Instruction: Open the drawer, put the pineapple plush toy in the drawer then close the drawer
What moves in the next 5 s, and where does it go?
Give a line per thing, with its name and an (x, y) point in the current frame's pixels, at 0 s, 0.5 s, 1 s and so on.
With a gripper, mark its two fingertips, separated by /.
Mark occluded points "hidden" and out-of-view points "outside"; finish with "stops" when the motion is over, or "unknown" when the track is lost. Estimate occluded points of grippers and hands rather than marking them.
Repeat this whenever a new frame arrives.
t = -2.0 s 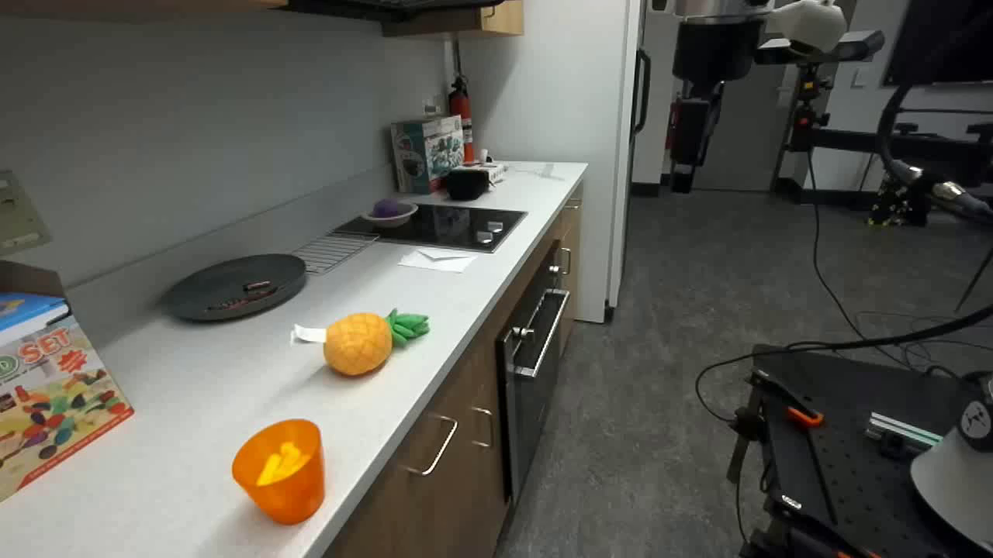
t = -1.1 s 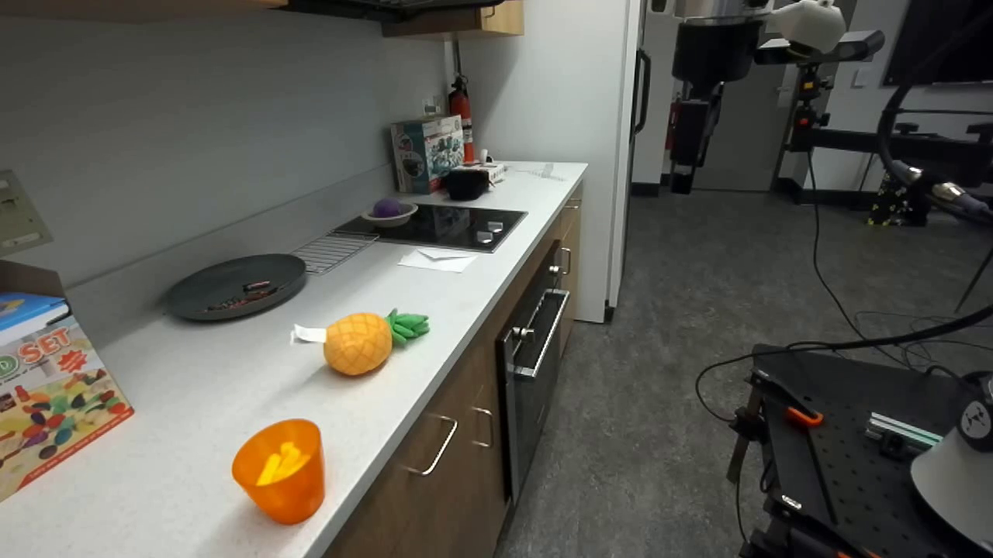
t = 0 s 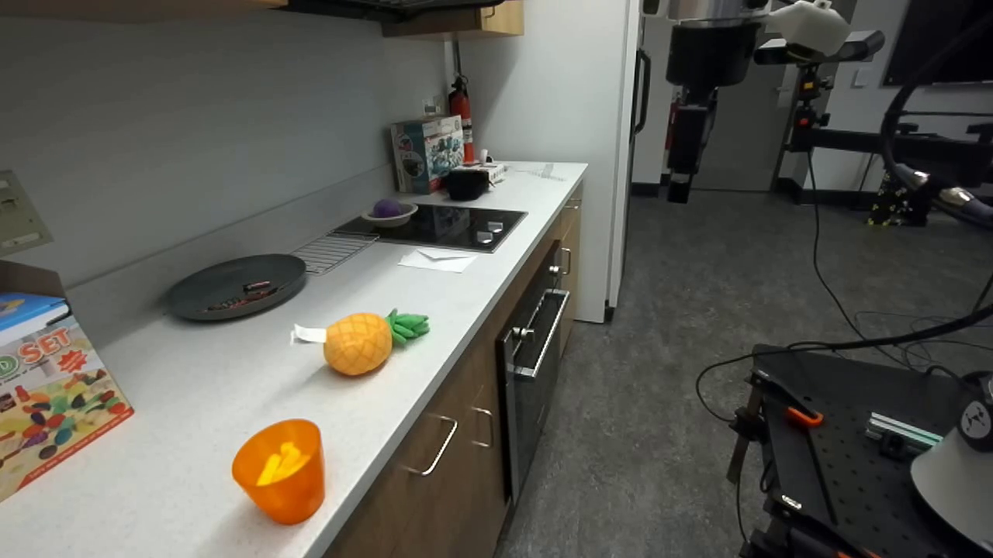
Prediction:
gripper: (687, 171)/(675, 198) (660, 226)/(643, 257) (620, 287)/(583, 317) (609, 291)/(566, 319) (613, 311)/(567, 340) (595, 378)/(543, 401) (555, 411)/(498, 421) (557, 413)/(500, 423) (555, 429)/(499, 439) (534, 427)/(479, 430) (514, 431)/(460, 431)

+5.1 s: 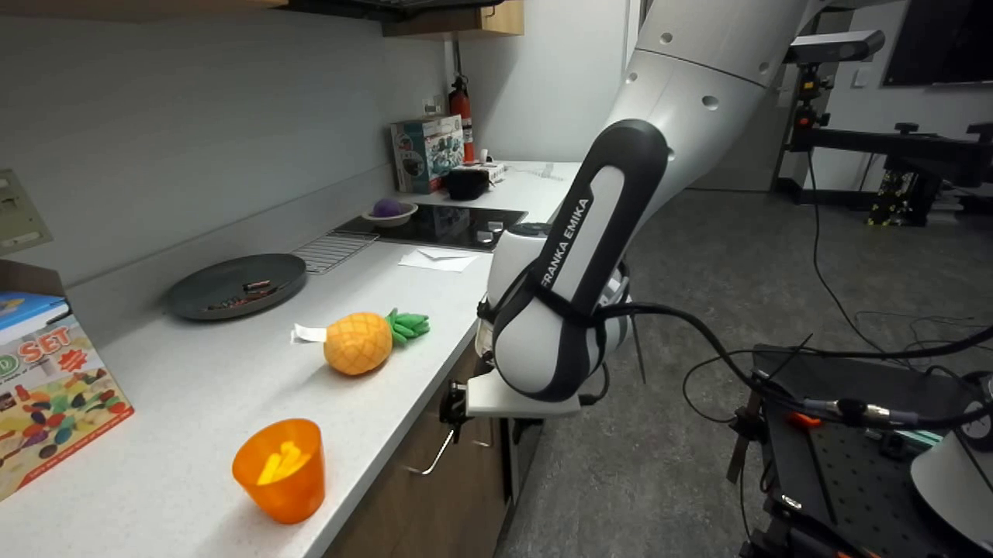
wooden drawer with metal handle: (419, 453) (419, 453) (419, 453) (419, 453) (419, 453) (427, 455) (441, 457) (459, 460) (476, 463) stops
red checkered basket of toy food: hidden hidden hidden hidden hidden (385, 422) (402, 427) (434, 437) (466, 447) (475, 450) (475, 450)
gripper: (512, 437)/(457, 437) (501, 446)/(446, 443) (498, 447)/(444, 441) (498, 448)/(444, 442) (499, 450)/(445, 442) (511, 456)/(456, 447) (554, 475)/(499, 460) (613, 488)/(554, 473) (661, 443)/(603, 440) (634, 341)/(586, 350) (592, 265)/(550, 280)

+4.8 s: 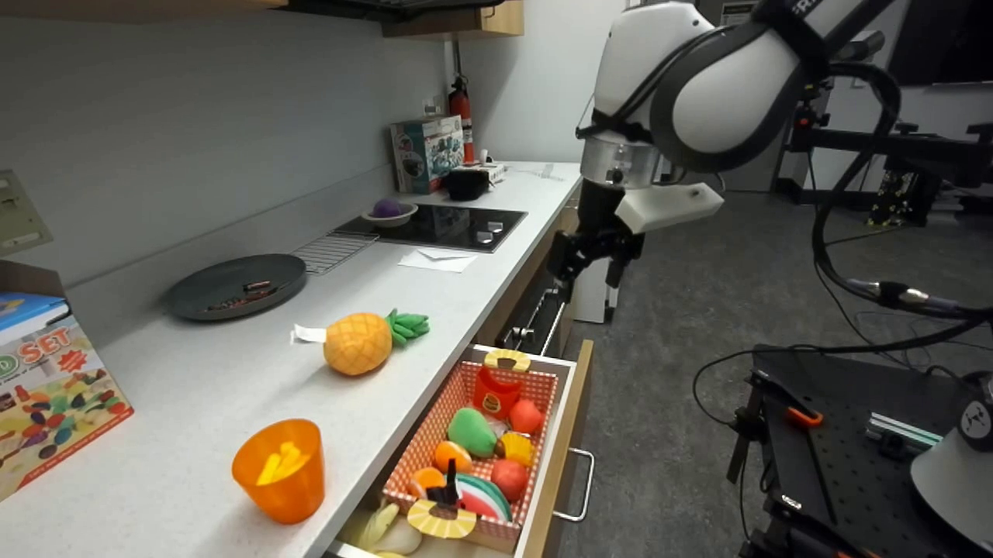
pineapple plush toy: (368, 341) (368, 341) (368, 341) (368, 341) (368, 341) (368, 341) (357, 343) (348, 341) (398, 345) (443, 359) (461, 398)
gripper: (610, 286)/(566, 300) (590, 264)/(549, 279) (571, 256)/(532, 273) (481, 240)/(447, 255) (398, 273)/(366, 293) (382, 306)/(356, 332) (357, 320)/(335, 342) (343, 328)/(335, 335) (387, 331)/(383, 335) (441, 346)/(438, 350) (475, 394)/(473, 398)

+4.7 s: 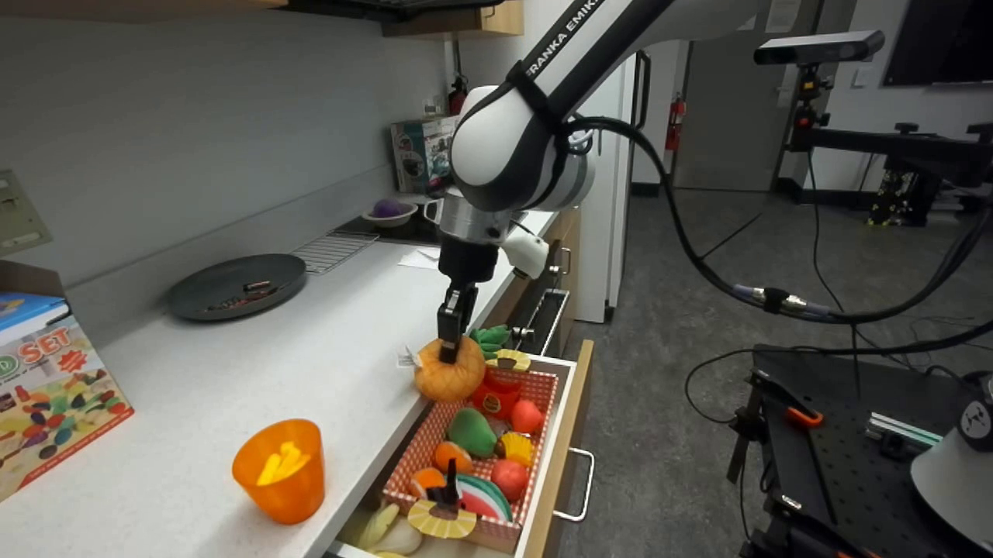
pineapple plush toy: (458, 364) (463, 415) (466, 453) (466, 449) (475, 433) stops
gripper: (451, 355)/(449, 359) (476, 415)/(474, 420) (456, 443)/(454, 448) (456, 437)/(453, 442) (471, 419)/(469, 425) (476, 406)/(468, 431) (489, 375)/(475, 409) (539, 360)/(527, 394) (607, 388)/(594, 424) (626, 398)/(606, 433) (603, 401)/(581, 437)

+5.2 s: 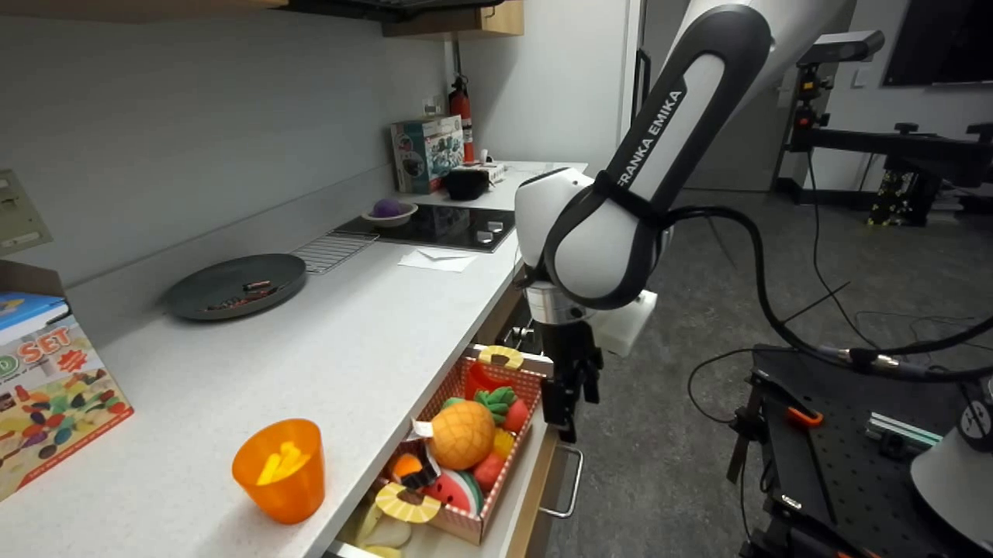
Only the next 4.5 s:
pineapple plush toy: (466, 429) (436, 422) (419, 420) (410, 418) hidden hidden hidden hidden hidden hidden
wooden drawer with metal handle: (473, 462) (456, 460) (441, 457) (427, 454) (420, 453) stops
red checkered basket of toy food: (458, 445) (431, 438) (400, 428) (383, 423) hidden hidden hidden hidden hidden hidden
gripper: (592, 401)/(570, 437) (555, 393)/(532, 428) (516, 385)/(491, 420) (475, 382)/(447, 416) (461, 381)/(432, 414) (463, 368)/(433, 400) (471, 297)/(440, 323) (512, 280)/(482, 305) (552, 288)/(525, 317) (555, 288)/(530, 316)

